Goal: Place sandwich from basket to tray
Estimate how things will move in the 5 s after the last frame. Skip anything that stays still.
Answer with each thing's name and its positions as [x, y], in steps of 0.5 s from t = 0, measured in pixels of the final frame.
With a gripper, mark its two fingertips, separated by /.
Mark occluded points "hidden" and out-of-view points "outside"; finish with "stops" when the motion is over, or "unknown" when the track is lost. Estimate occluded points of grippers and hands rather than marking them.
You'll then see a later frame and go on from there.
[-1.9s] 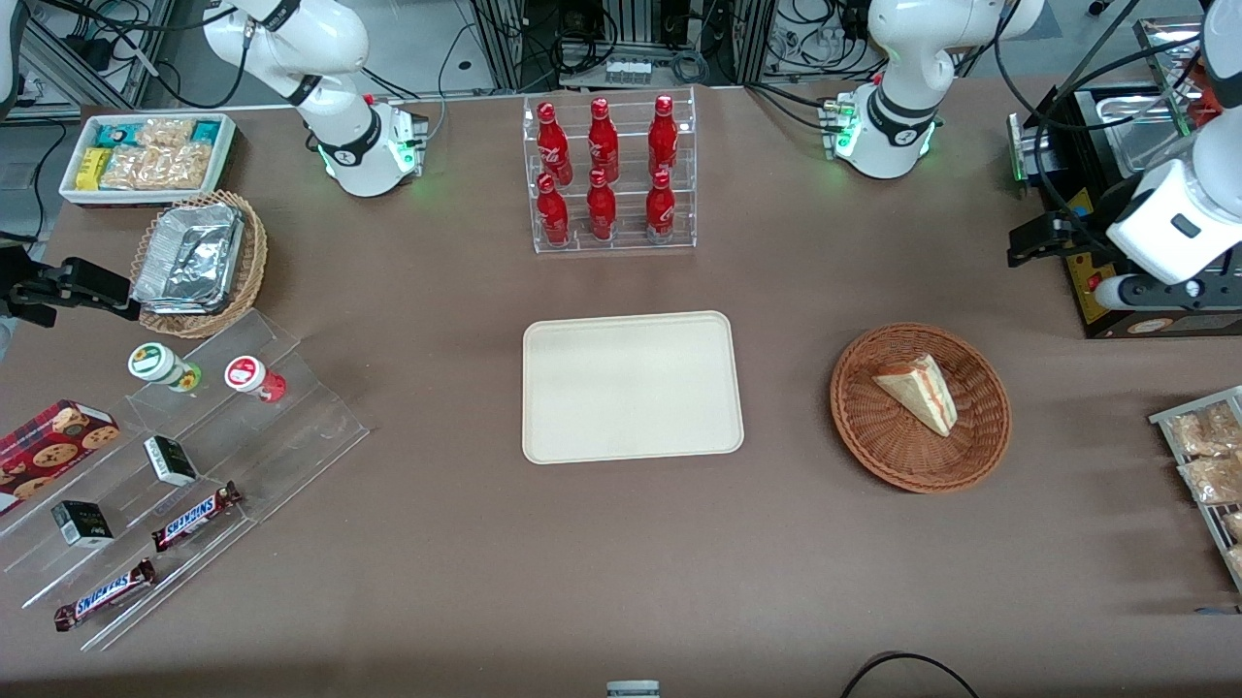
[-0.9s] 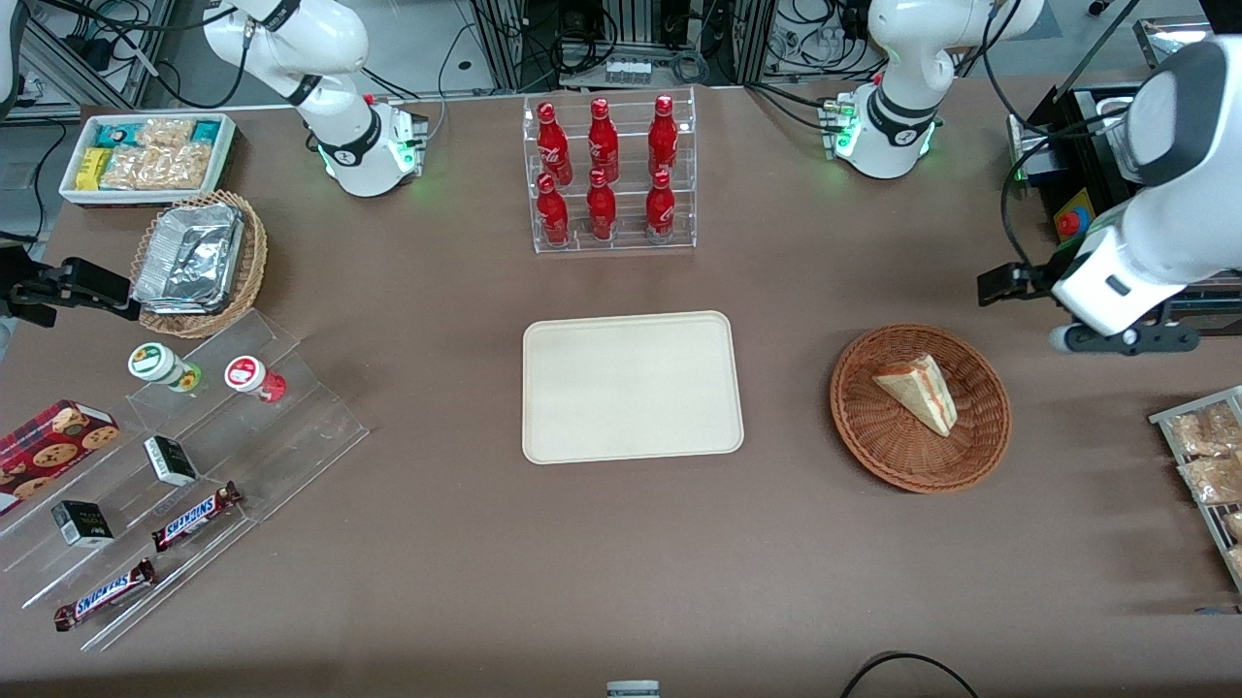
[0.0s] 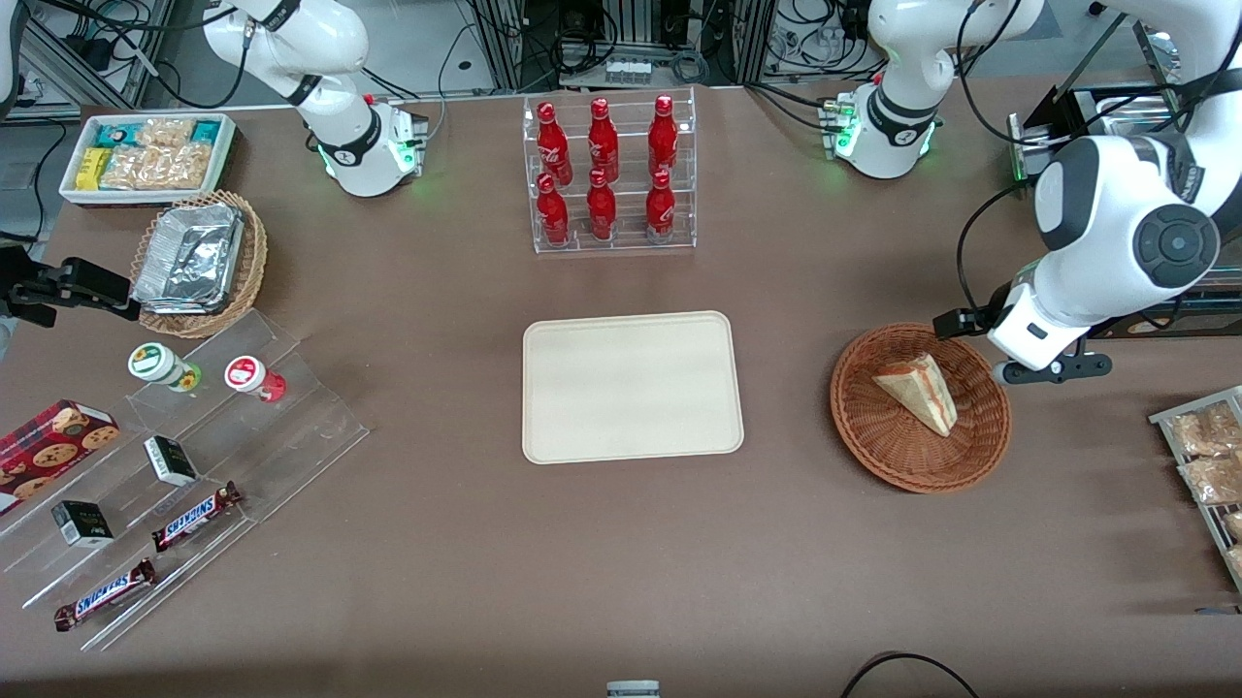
triangular sandwich: [920, 392] [920, 392] [920, 392] [920, 392] [920, 392] [920, 392] [919, 390] [917, 386] [914, 381] [839, 375] [742, 369]
gripper: [942, 335]/[1002, 328] [924, 365]/[969, 335] [906, 378]/[945, 342] [910, 384]/[949, 348] [905, 390]/[943, 355] [905, 394]/[941, 359] [901, 394]/[936, 360] [907, 383]/[922, 367] [914, 369]/[925, 359] [841, 351]/[850, 346] [728, 334]/[738, 331]

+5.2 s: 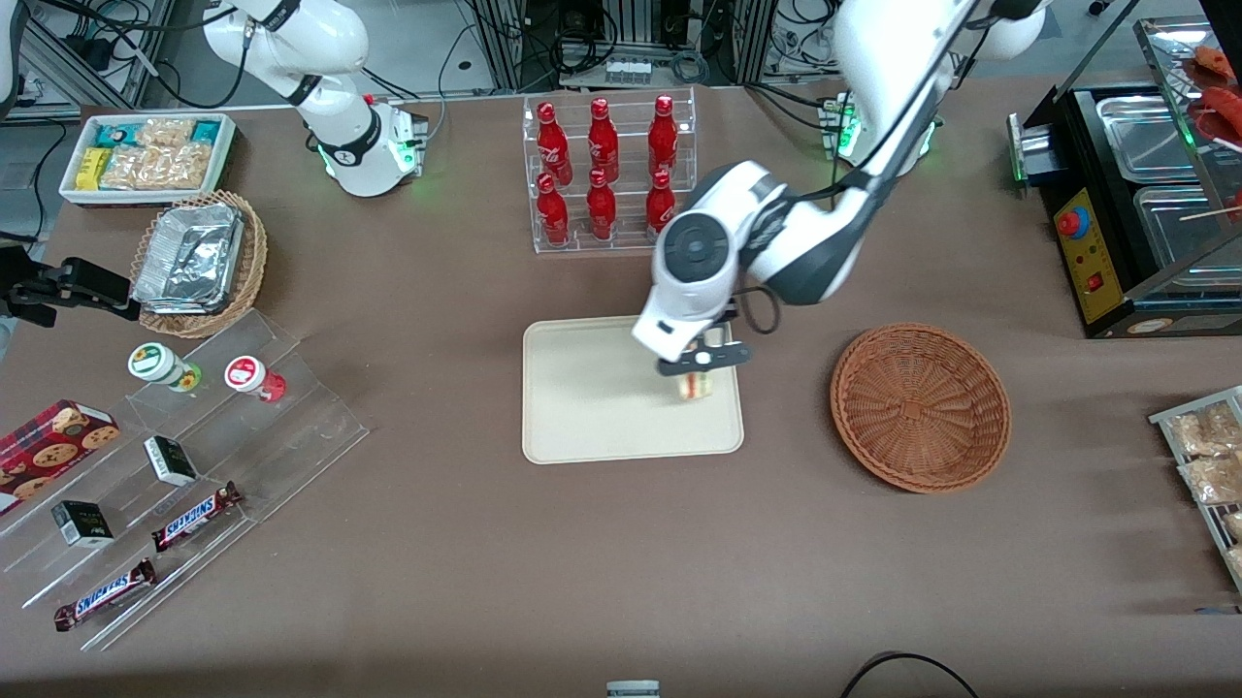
triangular sandwich: [691, 364] [645, 365] [620, 367] [631, 381] stops
gripper: [685, 331]/[694, 329] [630, 331]/[639, 330] [616, 340]/[625, 339] [629, 359]/[638, 358] [632, 364]/[640, 363] [631, 365]/[640, 363] [620, 370]/[656, 364] [604, 369]/[656, 360] [602, 346]/[659, 337] [642, 333]/[705, 336] [777, 348]/[843, 363]

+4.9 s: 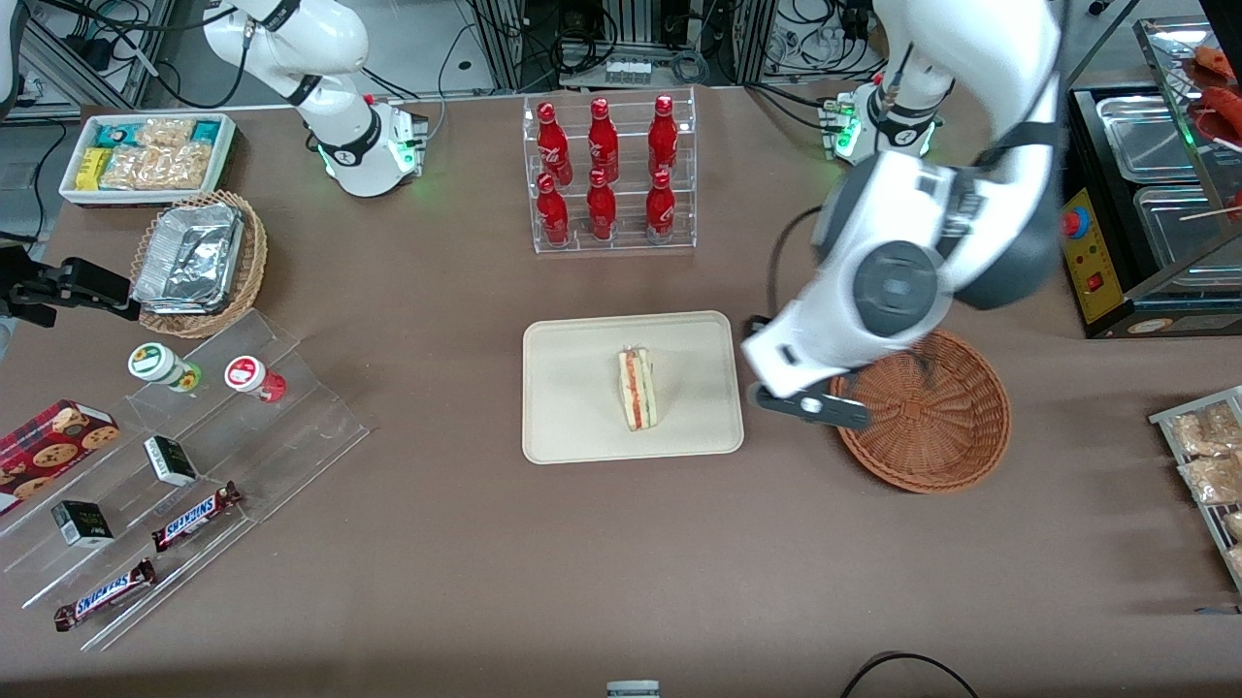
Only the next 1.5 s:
gripper: [761, 346]/[827, 360] [794, 348]/[861, 362] [829, 355]/[898, 365] [894, 337]/[965, 345]

